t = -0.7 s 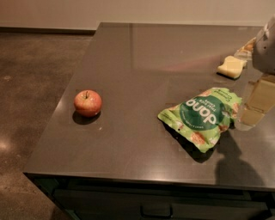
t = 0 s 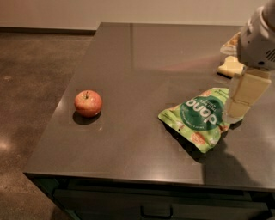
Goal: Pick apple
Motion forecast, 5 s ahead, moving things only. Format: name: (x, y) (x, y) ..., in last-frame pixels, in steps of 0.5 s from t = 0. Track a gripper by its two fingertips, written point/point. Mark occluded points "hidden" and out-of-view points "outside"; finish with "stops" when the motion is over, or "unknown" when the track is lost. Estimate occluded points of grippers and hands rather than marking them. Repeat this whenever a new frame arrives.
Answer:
red apple: (88, 104) (88, 104) (88, 104) (88, 104) (88, 104) (88, 104) (88, 104) (88, 104) (88, 103) (88, 102) (89, 96)
robot gripper: (229, 121)/(223, 51) (195, 115)/(192, 48) (161, 109)/(161, 45) (135, 112)/(138, 53) (114, 119)/(120, 63) (101, 126)/(108, 71) (92, 127)/(99, 72) (88, 126)/(95, 71) (88, 121)/(93, 80) (88, 115)/(92, 89) (89, 110)/(93, 83)

